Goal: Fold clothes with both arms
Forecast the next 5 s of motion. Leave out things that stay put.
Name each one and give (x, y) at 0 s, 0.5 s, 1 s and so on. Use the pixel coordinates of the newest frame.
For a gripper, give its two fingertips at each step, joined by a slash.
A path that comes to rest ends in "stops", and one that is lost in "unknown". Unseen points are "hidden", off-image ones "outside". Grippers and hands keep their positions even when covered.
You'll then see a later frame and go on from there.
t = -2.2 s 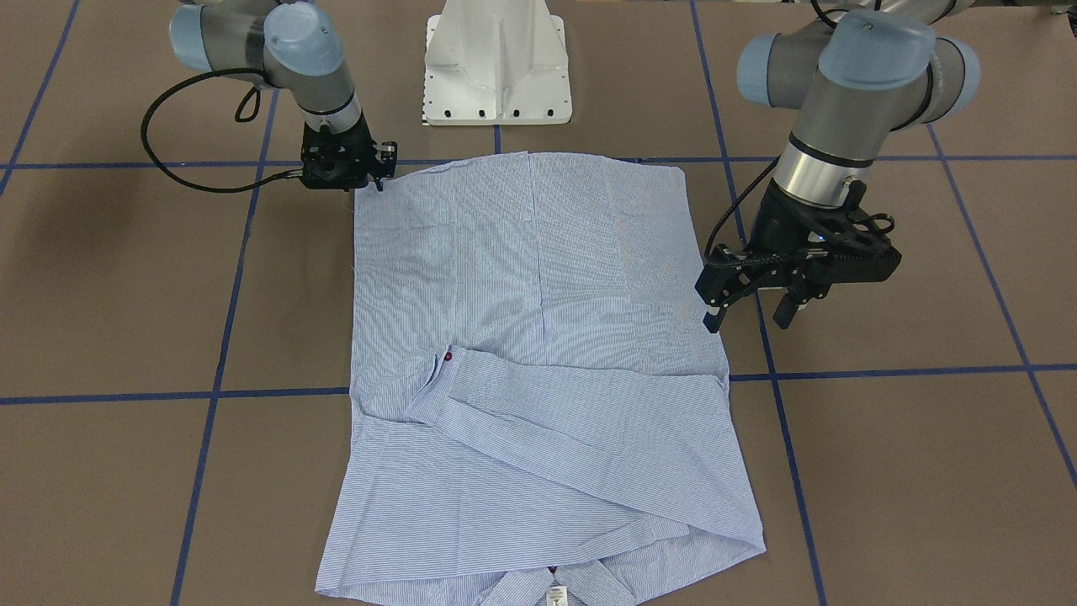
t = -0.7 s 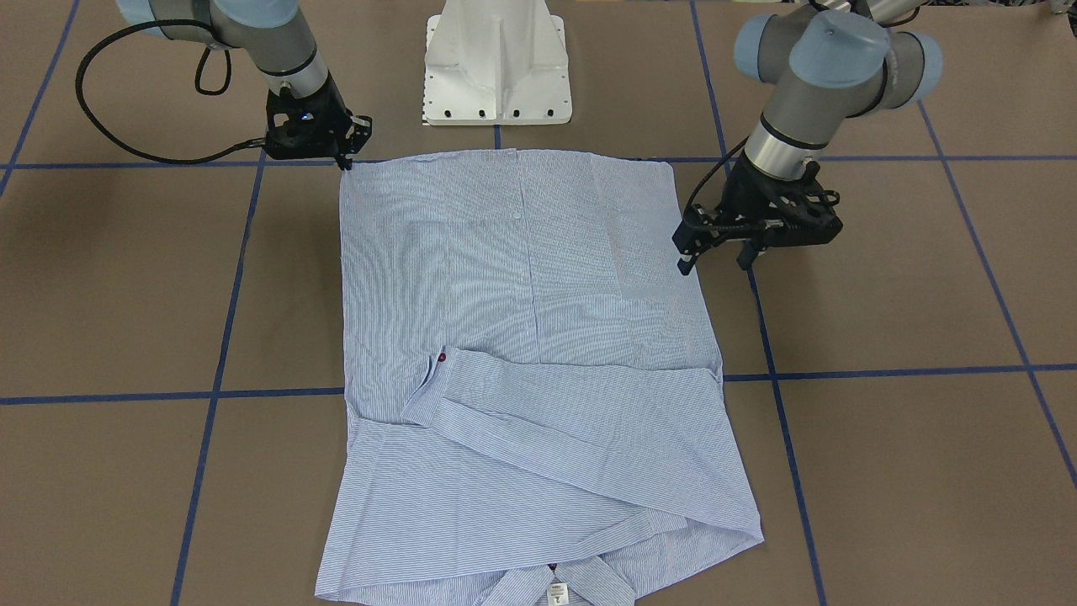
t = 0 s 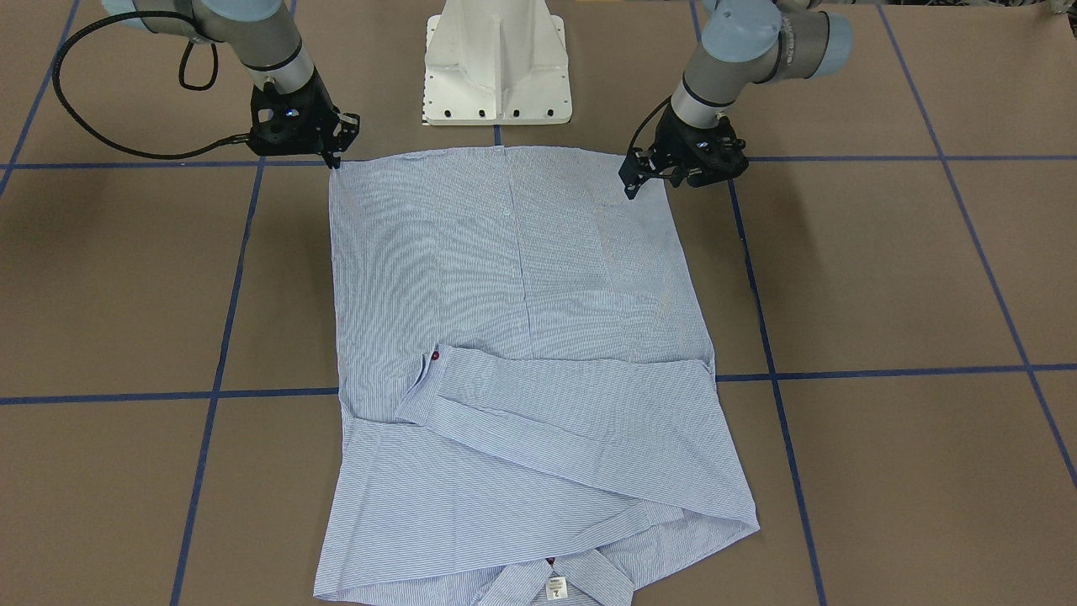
light blue striped shirt: (525, 385) (525, 385) (525, 385) (525, 385) (525, 385) (525, 385) (518, 369) (503, 336) (489, 304) (479, 279) (474, 272)
robot's left gripper: (672, 187)/(629, 197) (665, 172)/(628, 183) (667, 170)/(636, 181) (664, 171)/(639, 179) (655, 161)/(642, 165) (649, 160)/(649, 160) (648, 157)/(648, 157) (640, 126)/(640, 126) (627, 75)/(626, 75) (616, 48)/(615, 48) (620, 66)/(619, 66)
robot's right gripper: (336, 165)/(335, 165) (340, 164)/(339, 164) (340, 164)/(340, 164) (339, 165)/(338, 165) (336, 166)/(335, 166) (335, 166)/(334, 166) (333, 161)/(332, 161) (317, 132)/(316, 132) (302, 78)/(301, 78) (297, 38)/(296, 38) (309, 76)/(308, 77)

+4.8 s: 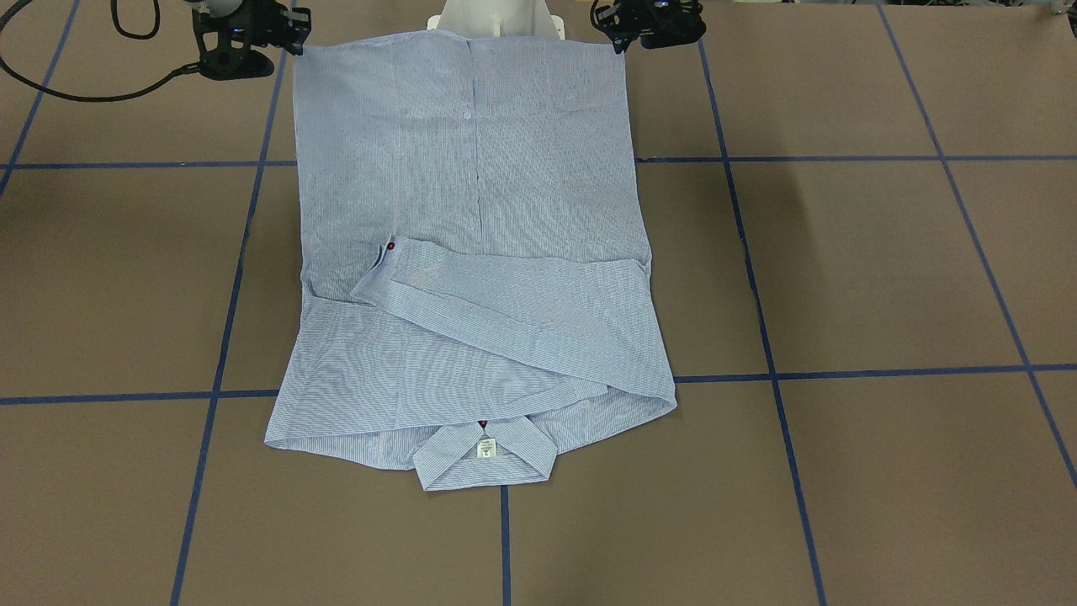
light blue striped shirt: (473, 264) (475, 284) (477, 306) (481, 339) (479, 347) (478, 352) (478, 355) (478, 357) (478, 357) (480, 360) (480, 366)
robot's left gripper: (617, 53)/(617, 53) (615, 99)/(615, 99) (633, 169)/(633, 169) (677, 245)/(676, 245) (689, 303)/(689, 303) (693, 353)/(692, 353) (692, 392)/(692, 392) (696, 400)/(696, 400) (696, 400)/(696, 400) (702, 399)/(686, 403) (725, 392)/(671, 405)
robot's right gripper: (300, 52)/(299, 52) (326, 118)/(325, 118) (330, 202)/(330, 202) (302, 291)/(301, 291) (300, 336)/(299, 336) (300, 376)/(299, 376) (287, 418)/(286, 418) (268, 423)/(267, 423) (266, 422)/(265, 422) (273, 422)/(263, 421) (278, 418)/(220, 413)

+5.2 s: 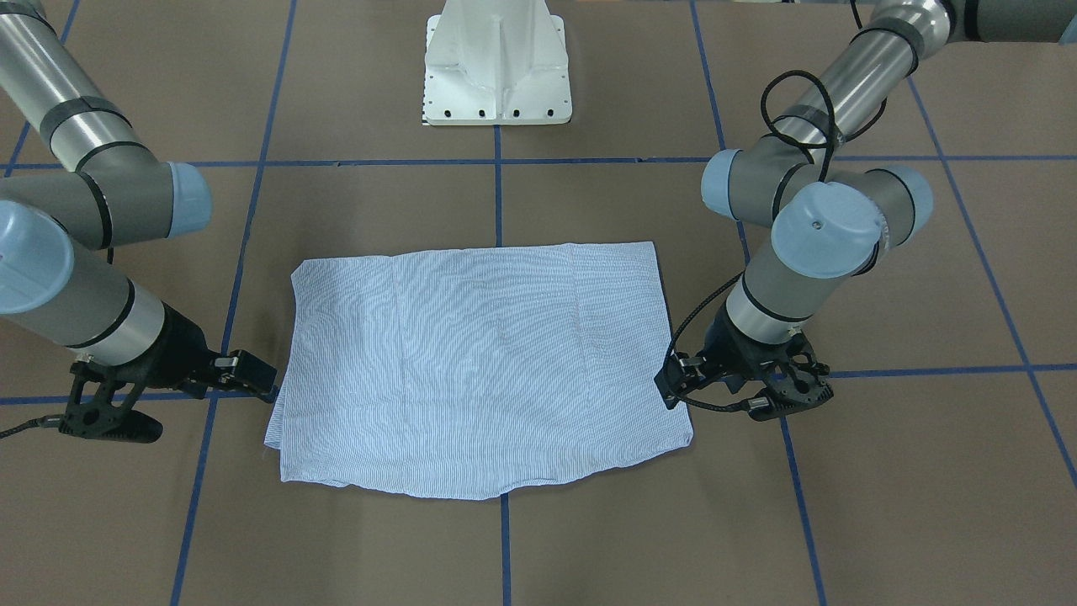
light blue striped shirt: (480, 369) (480, 369) (480, 369) (480, 369) (480, 369) (448, 333) (413, 292) (377, 251) (368, 221) (364, 192) (363, 190)
robot's left gripper: (727, 389)/(669, 402) (721, 379)/(661, 391) (717, 370)/(657, 382) (716, 367)/(656, 380) (718, 366)/(657, 379) (722, 364)/(662, 377) (722, 354)/(661, 368) (728, 347)/(667, 361) (722, 337)/(663, 351) (713, 329)/(654, 342) (666, 279)/(608, 285)
robot's right gripper: (273, 396)/(209, 392) (275, 310)/(217, 310) (312, 274)/(256, 276) (331, 266)/(279, 270) (321, 268)/(305, 270) (314, 259)/(314, 259) (277, 185)/(276, 185) (274, 105)/(273, 105) (298, 39)/(297, 39) (313, 33)/(300, 33) (341, 81)/(292, 81)

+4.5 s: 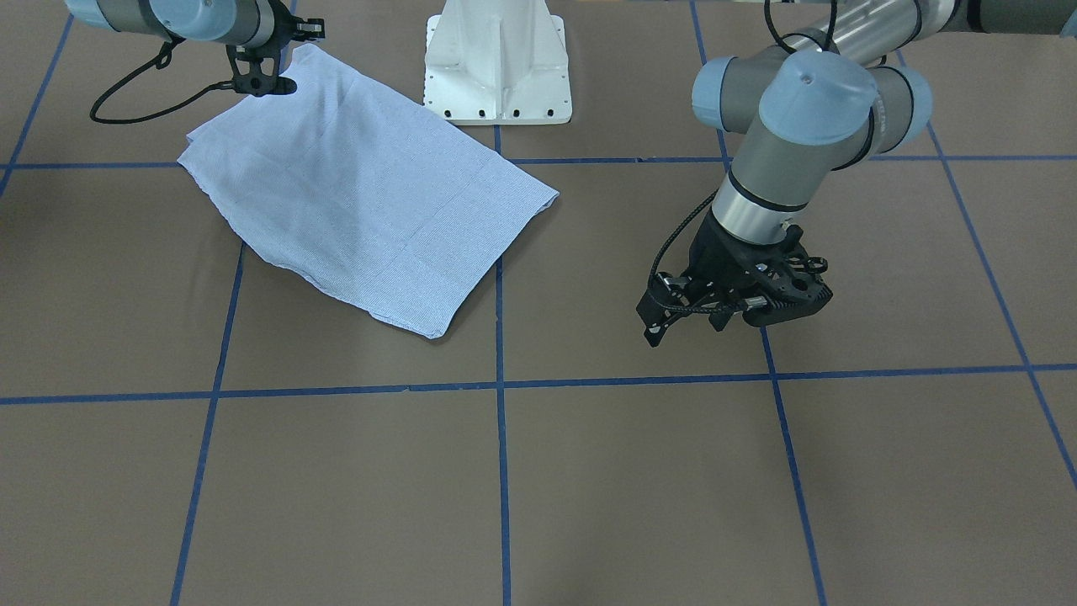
robot's left gripper: (712, 328)/(653, 341) (661, 273)/(603, 278) (587, 198)/(536, 203) (563, 181)/(516, 188) (561, 188)/(520, 196) (556, 191)/(524, 196) (554, 194)/(526, 199) (555, 193)/(525, 199) (561, 192)/(523, 199) (559, 193)/(524, 200) (542, 196)/(537, 197)
robot's right gripper: (315, 35)/(299, 35) (341, 86)/(292, 85) (320, 136)/(269, 140) (302, 144)/(250, 152) stops

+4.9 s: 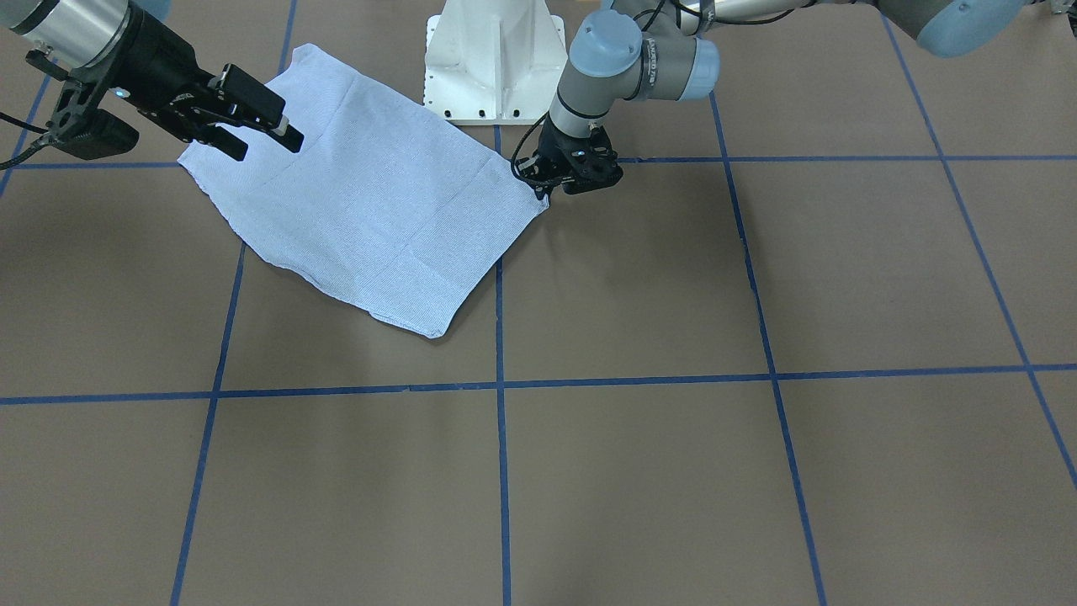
light blue striped shirt: (363, 190) (382, 211) (400, 234) (416, 280) (432, 326) (444, 360) (449, 370) (454, 381) stops
robot's left gripper: (544, 196)/(536, 198) (542, 202)/(540, 202) (570, 267)/(569, 267) (580, 371)/(579, 371) (558, 448)/(556, 448) (568, 489)/(567, 489) (557, 500)/(556, 501) (587, 500)/(544, 509) (625, 421)/(567, 431) (618, 310)/(569, 318) (566, 230)/(524, 239)
robot's right gripper: (300, 147)/(248, 155) (295, 147)/(244, 155) (290, 146)/(239, 155) (282, 148)/(231, 157) (273, 155)/(222, 163) (265, 160)/(215, 167) (261, 163)/(211, 170) (261, 165)/(211, 171) (261, 172)/(211, 177) (273, 172)/(222, 177) (277, 178)/(225, 184)

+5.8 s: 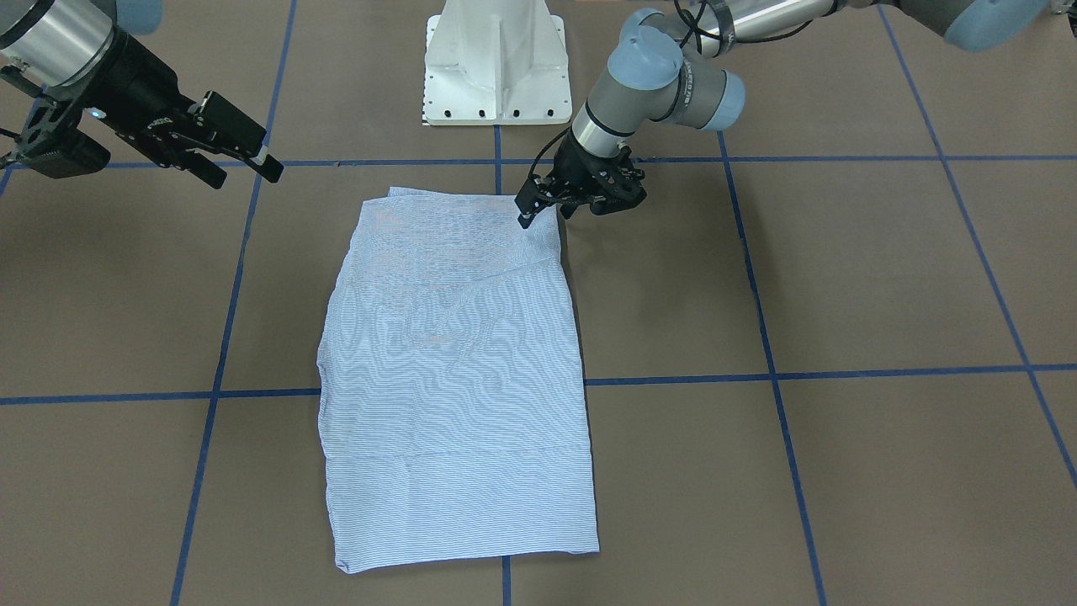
robot's left gripper: (561, 217)/(522, 226) (556, 212)/(521, 219) (549, 196)/(521, 201) (549, 193)/(524, 199) (537, 197)/(534, 197) stops
robot's right gripper: (279, 177)/(226, 183) (278, 177)/(226, 183) (278, 177)/(226, 183) (277, 179)/(225, 184) (283, 182)/(230, 187) (340, 191)/(288, 190) (401, 204)/(356, 189) (430, 211)/(388, 189) stops

